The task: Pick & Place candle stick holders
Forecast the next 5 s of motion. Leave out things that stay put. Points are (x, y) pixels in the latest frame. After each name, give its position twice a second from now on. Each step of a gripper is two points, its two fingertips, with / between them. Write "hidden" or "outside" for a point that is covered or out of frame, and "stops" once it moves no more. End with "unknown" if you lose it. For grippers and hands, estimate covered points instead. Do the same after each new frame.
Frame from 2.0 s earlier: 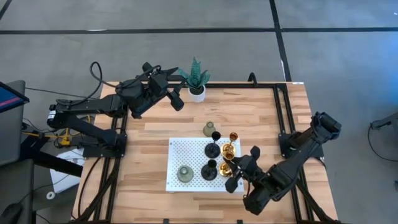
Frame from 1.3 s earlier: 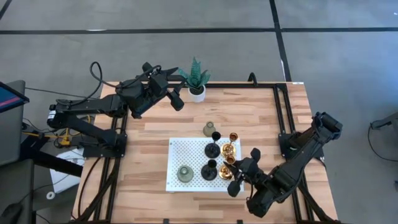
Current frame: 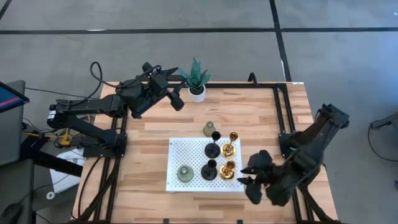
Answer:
left gripper: (186, 82)/(178, 68) (187, 85)/(181, 74) (188, 88)/(183, 79) (189, 91)/(186, 85) (190, 95)/(188, 91) (191, 96)/(190, 95) (189, 82)/(189, 80) (201, 94)/(202, 91) (199, 98)/(203, 95) (198, 102)/(204, 99) (198, 108)/(207, 103)
right gripper: (236, 179)/(240, 170) (249, 170)/(252, 164) (262, 160)/(263, 157) (273, 150)/(274, 149) (279, 135)/(279, 133) (272, 110)/(273, 109) (258, 91)/(259, 89) (251, 76)/(252, 74) (254, 70)/(255, 68) (257, 65)/(259, 63) (259, 62)/(260, 60)

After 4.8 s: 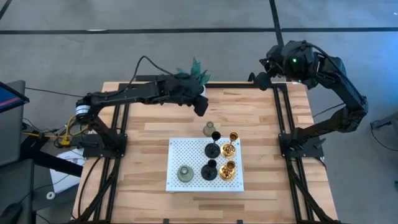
green glass candle holder: (209, 129) (209, 129) (209, 129) (209, 129) (209, 129) (209, 128) (209, 127) (207, 124) (201, 118) (194, 111) (188, 119)
left gripper: (197, 105)/(205, 101) (200, 112)/(210, 106) (202, 117)/(213, 111) (202, 121)/(213, 115) (204, 125)/(214, 121) (206, 126)/(212, 123) (205, 124)/(212, 121) (204, 121)/(210, 118) (197, 115)/(203, 112) (190, 109)/(195, 105) (183, 117)/(189, 112)

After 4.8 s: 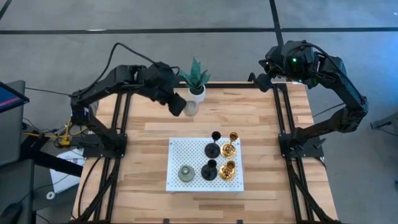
green glass candle holder: (190, 108) (183, 136) (187, 144) (188, 150) stops
left gripper: (185, 106)/(191, 101) (180, 133)/(185, 129) (184, 142)/(190, 138) (185, 147)/(191, 144) (184, 148)/(192, 144) (183, 148)/(193, 142) (180, 143)/(190, 136) (170, 135)/(180, 128) (165, 126)/(168, 122) (158, 121)/(157, 120) (147, 128)/(147, 127)
right gripper: (259, 63)/(260, 61) (259, 63)/(260, 61) (261, 61)/(262, 59) (263, 61)/(264, 59) (263, 61)/(264, 60) (263, 63)/(264, 61) (263, 65)/(265, 63) (263, 69)/(264, 68) (267, 83)/(268, 82) (271, 95)/(272, 94) (276, 101)/(277, 100)

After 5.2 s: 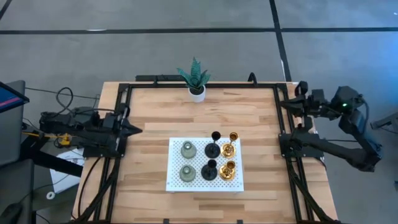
left gripper: (143, 131)/(142, 130) (149, 136)/(149, 135) (150, 136)/(150, 135) (149, 137)/(149, 136) (150, 136)/(149, 135) (149, 134)/(148, 132) (149, 132)/(148, 130) (150, 133)/(150, 132) (158, 141)/(158, 140) (158, 146)/(158, 145) (159, 147)/(159, 146)
right gripper: (278, 103)/(279, 102) (271, 111)/(272, 110) (267, 108)/(268, 107) (258, 111)/(259, 110) (252, 120)/(252, 118) (255, 121)/(255, 119) (256, 121)/(257, 120) (255, 122)/(256, 120) (254, 125)/(254, 123) (251, 130)/(251, 129) (250, 132)/(251, 131)

